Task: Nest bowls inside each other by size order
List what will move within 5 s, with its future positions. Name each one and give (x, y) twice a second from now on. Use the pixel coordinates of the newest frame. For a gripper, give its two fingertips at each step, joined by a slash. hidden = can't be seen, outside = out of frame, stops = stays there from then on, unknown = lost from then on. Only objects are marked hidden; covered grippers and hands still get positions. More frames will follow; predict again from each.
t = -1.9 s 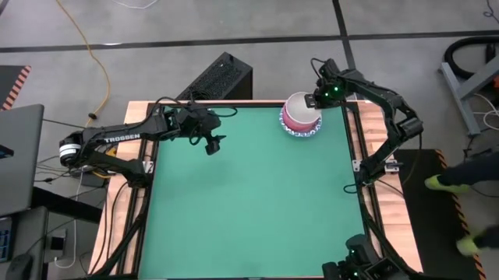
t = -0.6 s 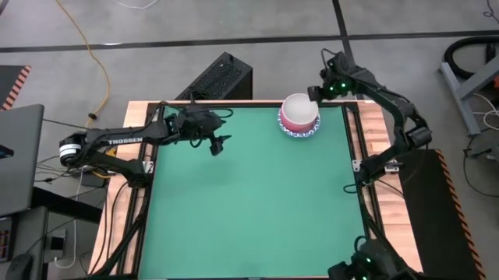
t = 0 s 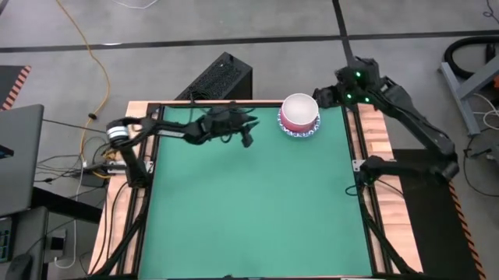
robot's left gripper: (257, 118)/(258, 122) (275, 118)/(275, 118) (283, 117)/(283, 117) (284, 121)/(284, 121) (277, 122)/(277, 122) (279, 128)/(279, 128) (269, 124)/(269, 124) (230, 118)/(230, 118) (205, 128)/(205, 128) (201, 142)/(201, 142) (201, 140)/(201, 140)
robot's right gripper: (317, 92)/(321, 90) (324, 102)/(326, 100) (320, 109)/(322, 107) (320, 106)/(323, 105) (314, 112)/(314, 112) (313, 115)/(313, 115) (311, 113)/(312, 113) (329, 121)/(329, 121) (331, 131)/(331, 130) (314, 152)/(313, 152) (328, 145)/(327, 145)

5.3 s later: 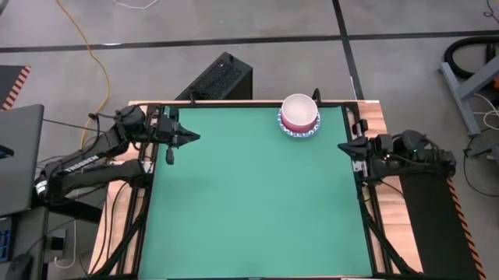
robot's left gripper: (199, 136)/(199, 136) (201, 140)/(201, 140) (198, 147)/(198, 147) (195, 142)/(195, 142) (197, 147)/(197, 147) (200, 161)/(200, 161) (196, 168)/(196, 168) stops
robot's right gripper: (336, 147)/(335, 146) (330, 151)/(330, 151) (319, 158)/(319, 157) (318, 159)/(318, 158) (315, 157)/(315, 156) (312, 160)/(312, 159) stops

